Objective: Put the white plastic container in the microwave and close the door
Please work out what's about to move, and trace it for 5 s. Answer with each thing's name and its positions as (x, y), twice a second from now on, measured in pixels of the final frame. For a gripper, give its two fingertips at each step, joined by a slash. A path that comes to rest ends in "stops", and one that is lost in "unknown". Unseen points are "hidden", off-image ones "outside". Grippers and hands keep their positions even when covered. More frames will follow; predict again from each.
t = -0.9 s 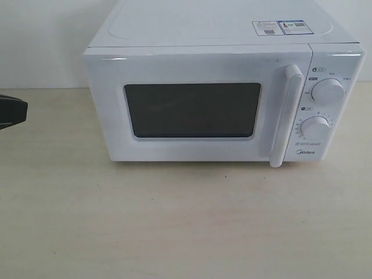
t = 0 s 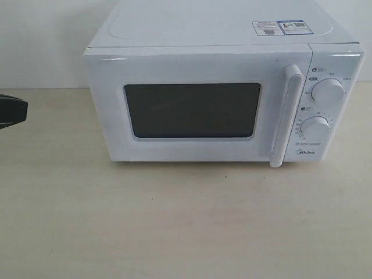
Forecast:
robot's left gripper: (24, 109)/(26, 110) (24, 109)/(26, 110) outside outside outside outside outside stops

